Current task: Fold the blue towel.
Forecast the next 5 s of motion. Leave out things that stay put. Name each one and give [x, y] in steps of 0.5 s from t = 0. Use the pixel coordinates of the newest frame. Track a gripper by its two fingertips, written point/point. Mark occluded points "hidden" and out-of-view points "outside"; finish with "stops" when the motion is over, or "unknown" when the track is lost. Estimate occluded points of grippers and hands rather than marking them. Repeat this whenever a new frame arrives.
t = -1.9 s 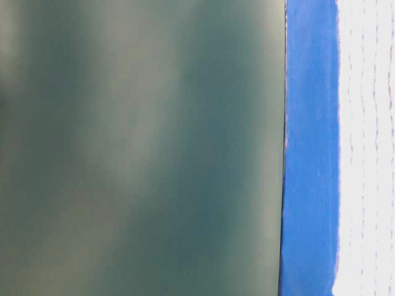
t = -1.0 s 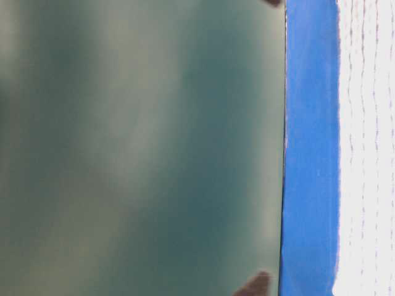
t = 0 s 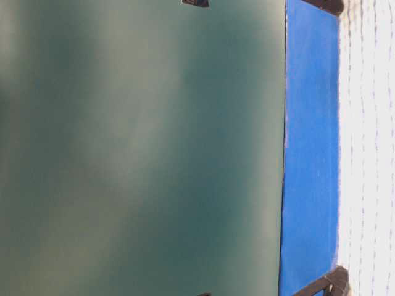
left gripper: [346, 271]/[341, 268] [330, 274]/[326, 270] [332, 285]/[328, 282] outside outside outside outside outside outside outside outside
right gripper: [342, 9]/[338, 14] [315, 11]/[311, 16] outside outside outside outside outside outside outside outside outside

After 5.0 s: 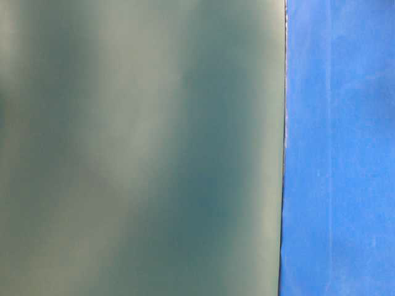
white towel with blue stripes: hidden [358, 148] [346, 147] [330, 99] [315, 51] [324, 61] [339, 84] [355, 108] [355, 109] [360, 118] [361, 120]
left gripper: outside outside [277, 295]/[274, 294] [270, 164]/[265, 161] [263, 32]/[255, 28] [300, 47]/[293, 42] [347, 97]/[343, 92] [394, 147]/[393, 142] [394, 153]/[394, 148] [335, 243]/[321, 224] [212, 228]/[199, 220]
right gripper: outside outside outside outside [197, 73]/[194, 77] [212, 90]/[208, 94] [229, 110]/[226, 115] [246, 131]/[243, 136] [246, 131]/[243, 136] [234, 115]/[230, 119] [200, 57]/[195, 61]

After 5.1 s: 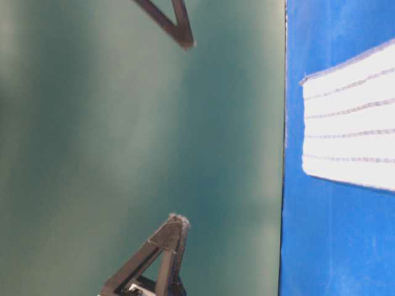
white towel with blue stripes: [361, 120] [361, 120] [361, 120] [361, 120] [361, 120] [359, 120] [350, 121] [356, 120] [374, 112] [377, 115] [380, 118]
left gripper: [186, 221]/[175, 216] [208, 202]/[199, 198] [254, 166]/[248, 164] [302, 160]/[299, 156] [309, 160]/[306, 156] [305, 160]/[301, 156] [286, 161]/[282, 158] [310, 167]/[305, 163] [379, 173]/[373, 168] [387, 193]/[382, 184] [394, 213]/[392, 199]
right gripper: [193, 44]/[188, 48] [211, 45]/[205, 50] [253, 65]/[249, 69] [309, 89]/[304, 94] [312, 91]/[307, 96] [308, 90]/[304, 95] [291, 86]/[287, 90] [308, 76]/[303, 81] [365, 45]/[359, 52] [380, 36]/[377, 45] [392, 27]/[392, 38]

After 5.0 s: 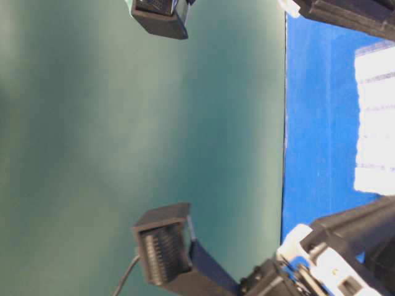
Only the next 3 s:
right gripper: [394, 28]/[394, 38] [292, 16]/[290, 23] [191, 5]/[186, 8] outside outside outside outside

